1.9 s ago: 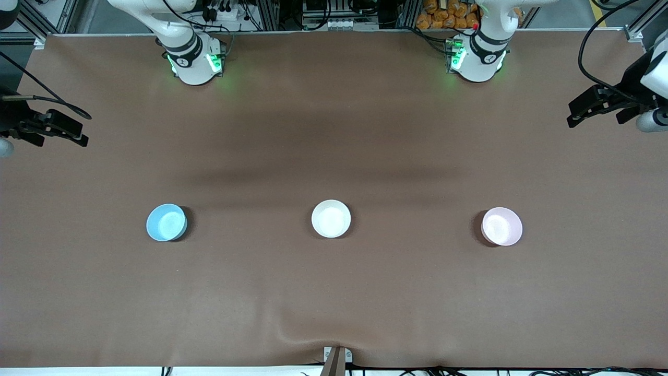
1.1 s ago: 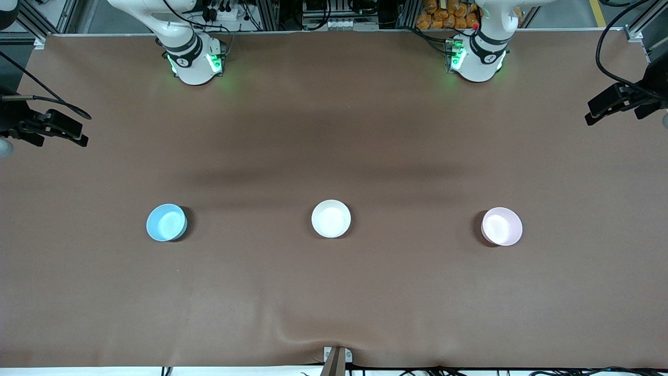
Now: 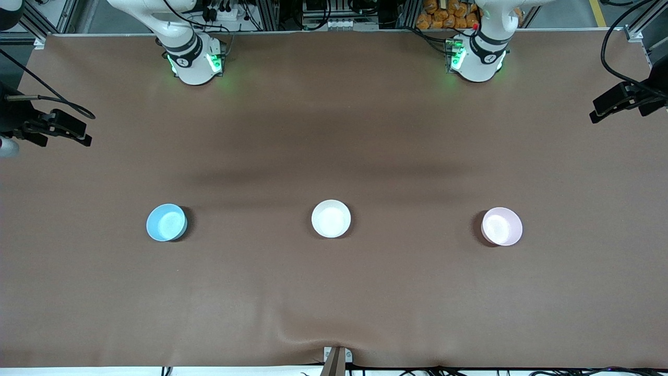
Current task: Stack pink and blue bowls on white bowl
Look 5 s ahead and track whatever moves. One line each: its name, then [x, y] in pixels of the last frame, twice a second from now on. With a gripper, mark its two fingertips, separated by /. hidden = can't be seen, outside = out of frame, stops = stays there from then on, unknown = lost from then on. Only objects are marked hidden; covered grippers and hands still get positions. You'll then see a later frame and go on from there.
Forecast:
robot's left gripper: [593, 119]/[638, 112] [591, 120]/[635, 113] [590, 121]/[634, 114] [587, 126]/[631, 119] [571, 148]/[612, 142] [554, 177]/[591, 171] [536, 206]/[567, 201] [516, 220]/[543, 216] [513, 220]/[533, 217] [515, 224]/[524, 222] [514, 227]/[515, 226]
robot's right gripper: [47, 142]/[88, 142] [47, 142]/[88, 142] [47, 142]/[88, 142] [47, 143]/[87, 143] [56, 147]/[97, 146] [61, 150]/[101, 149] [39, 157]/[78, 160] [40, 172]/[76, 178] [71, 197]/[104, 200] [71, 205]/[105, 208] [37, 195]/[73, 201]

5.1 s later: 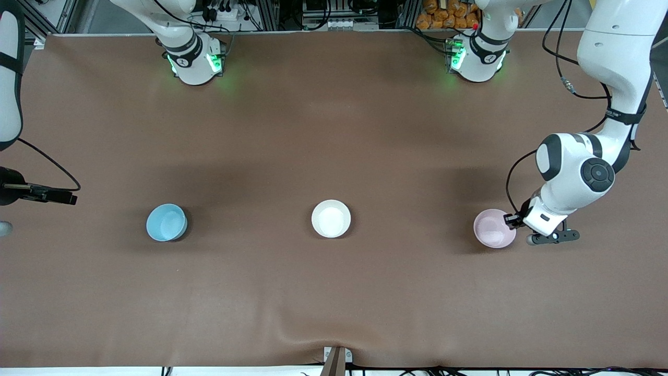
pink bowl: [495, 229] [465, 216] [418, 205] [367, 198] [342, 199] [335, 206] [330, 212] stops
robot's left gripper: [511, 227]/[512, 227] [493, 215]/[494, 215] [437, 201]/[437, 201] [381, 195]/[382, 195] [358, 199]/[359, 199] [347, 208]/[347, 208] [346, 210]/[347, 210] [345, 215]/[349, 215] [354, 228]/[380, 226] [449, 207]/[485, 194] [530, 183]/[567, 170]
robot's right gripper: [37, 195]/[73, 200] [44, 200]/[80, 203] [40, 206]/[77, 209] [43, 212]/[80, 214] [58, 213]/[94, 215] [95, 217]/[126, 218] [121, 219]/[149, 223] [138, 216]/[163, 224] [145, 214]/[161, 220] [153, 218]/[154, 219] [140, 222]/[140, 222]

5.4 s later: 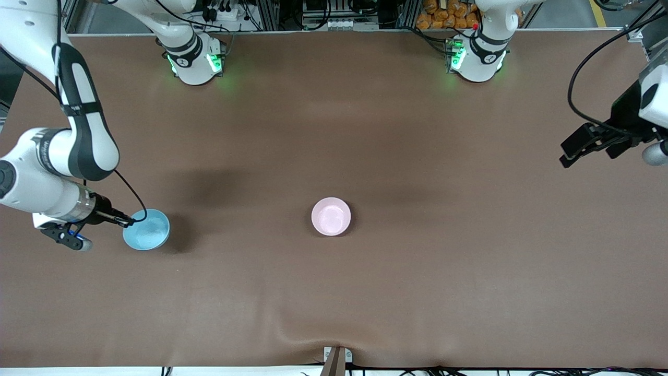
blue bowl: [146, 230] [159, 223] [216, 221] [279, 211] [309, 212] [331, 212] stops
robot's left gripper: [565, 164]/[607, 155] [559, 148]/[603, 140] [557, 128]/[601, 121] [565, 120]/[610, 115] [561, 112]/[606, 108] stops
robot's right gripper: [130, 221]/[131, 222] [140, 214]/[141, 215] [204, 207]/[204, 208] [271, 197]/[272, 198] [308, 203]/[308, 203] [322, 196]/[323, 196] [322, 197]/[322, 198] [315, 197]/[322, 207] [258, 201]/[278, 223] [166, 198]/[195, 214] [90, 182]/[124, 190]

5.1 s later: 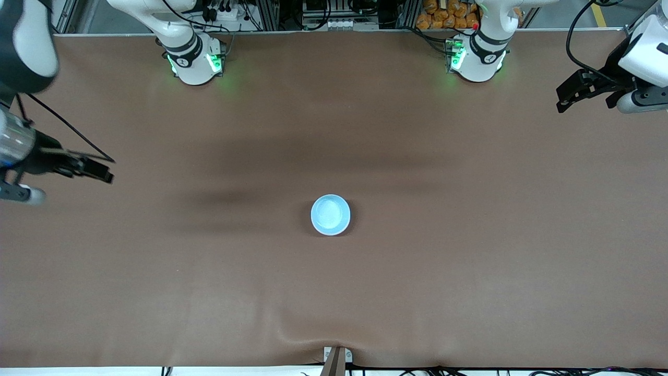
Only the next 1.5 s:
robot's right gripper: [75, 174]/[111, 180] [36, 132]/[79, 132] [33, 122]/[76, 122] [36, 125]/[80, 127]

